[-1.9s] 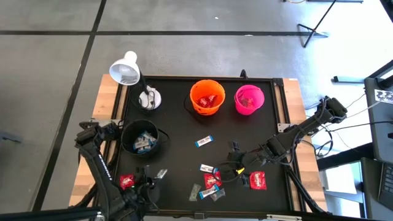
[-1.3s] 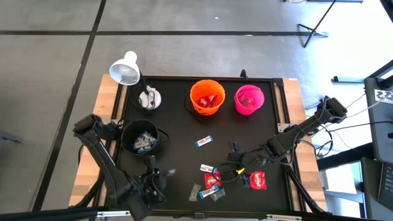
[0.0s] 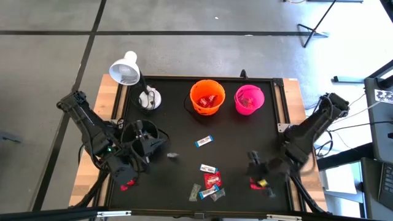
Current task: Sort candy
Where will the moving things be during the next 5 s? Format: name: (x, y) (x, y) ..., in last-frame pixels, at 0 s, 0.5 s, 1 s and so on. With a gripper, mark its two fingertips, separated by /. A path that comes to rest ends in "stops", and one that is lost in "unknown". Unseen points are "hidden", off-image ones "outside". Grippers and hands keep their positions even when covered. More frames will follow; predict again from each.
blue and white candy bar: (173, 155) (183, 160) stops
left gripper: (158, 136)/(166, 141) (158, 136)/(167, 139) (158, 137)/(167, 141) (158, 138)/(167, 142) (158, 139)/(167, 143) (158, 139)/(167, 144) (158, 141)/(167, 145) (158, 142)/(167, 146) stops
right gripper: (246, 174)/(249, 181) (225, 145)/(225, 154) (221, 144)/(221, 153) stops

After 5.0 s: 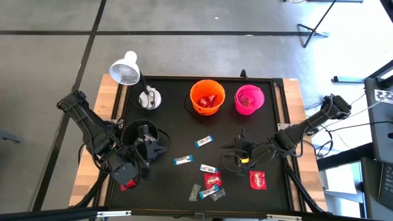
blue and white candy bar: (183, 160) (183, 160) (183, 160) (183, 160) (181, 161) (181, 162) hidden hidden (152, 140) (149, 134) (147, 139)
left gripper: (158, 143)/(168, 149) (178, 147)/(183, 158) (181, 153)/(184, 165) (181, 155)/(184, 165) (180, 158)/(182, 164) (180, 159)/(183, 162) (182, 156)/(185, 160) (165, 146)/(168, 149) (152, 140)/(154, 143) (147, 134)/(148, 137) (150, 133)/(142, 142)

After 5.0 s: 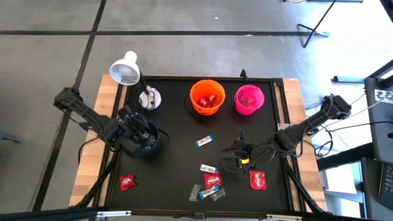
red candy packet: (127, 182) (127, 182) hidden hidden hidden hidden (154, 185) (177, 155) (202, 123) (204, 113) (206, 103)
left gripper: (150, 133)/(142, 142) (143, 142)/(141, 153) (135, 175)/(141, 186) (127, 176)/(134, 187) (126, 179)/(131, 186) (128, 181)/(131, 185) (148, 183)/(149, 186) (177, 153)/(177, 156) (201, 119)/(201, 122) (203, 105)/(203, 111) (206, 91)/(205, 100)
right gripper: (220, 151)/(222, 160) (221, 152)/(222, 160) (221, 152)/(222, 160) (221, 152)/(222, 160) (221, 152)/(222, 160) (221, 152)/(222, 160) (221, 152)/(222, 160) (220, 148)/(222, 157) (221, 145)/(223, 154) (228, 148)/(230, 157) (236, 151)/(238, 160)

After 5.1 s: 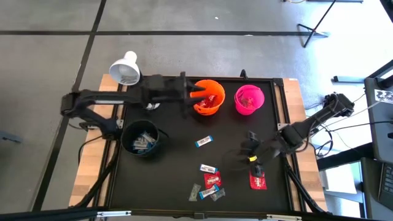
red candy packet: (258, 180) (258, 180) (257, 180) (257, 181) (255, 182) (248, 173) (227, 136) (208, 103) (207, 93) (209, 100) (209, 100)
left gripper: (206, 88)/(206, 98) (199, 98)/(199, 107) (192, 107)/(192, 117) (186, 114)/(186, 124) (187, 115)/(187, 125) (187, 115)/(187, 125) (187, 115)/(187, 125) (187, 115)/(187, 125) (186, 115)/(186, 125) (185, 116)/(185, 126) (181, 119)/(180, 130)
right gripper: (237, 152)/(239, 160) (239, 160)/(243, 169) (241, 169)/(246, 178) (244, 177)/(249, 186) (248, 179)/(251, 185) (245, 173)/(247, 176) (229, 137)/(229, 140) (211, 102)/(211, 105) (206, 90)/(206, 99) (211, 105)/(212, 113) (216, 158)/(219, 166)

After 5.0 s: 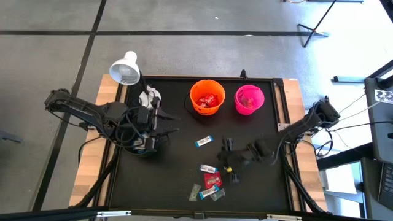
red candy packet: (212, 180) (212, 180) (213, 179) (214, 176) (215, 166) (213, 129) (210, 97) stops
right gripper: (216, 158)/(219, 166) (212, 175)/(216, 184) (215, 178)/(217, 182) (217, 175)/(218, 179) (218, 165)/(219, 168) (217, 128)/(217, 131) (215, 97)/(215, 100) (216, 97)/(217, 105) (219, 128)/(221, 136) (218, 165)/(222, 173) (216, 193)/(221, 201)

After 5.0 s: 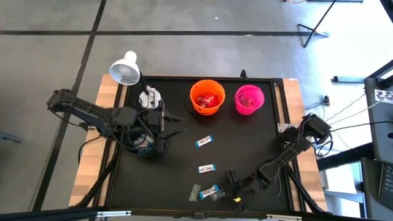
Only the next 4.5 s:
clear-wrapped grey candy: (217, 195) (217, 194) (218, 193) (218, 185) (218, 157) (214, 128) (245, 98) (248, 99) stops
left gripper: (187, 120)/(187, 130) (186, 124)/(187, 134) (186, 124)/(187, 134) (186, 124)/(186, 134) (185, 125)/(185, 135) (184, 128)/(185, 138) (184, 128)/(185, 138) (187, 129)/(188, 139) (189, 132)/(189, 142) (191, 136)/(191, 145)
right gripper: (216, 193)/(221, 201) (216, 192)/(220, 199) (219, 192)/(220, 195) (221, 184)/(222, 186) (223, 156)/(223, 158) (219, 129)/(219, 131) (248, 100)/(247, 102) (252, 91)/(249, 99) (238, 115)/(238, 123) (222, 144)/(226, 152)

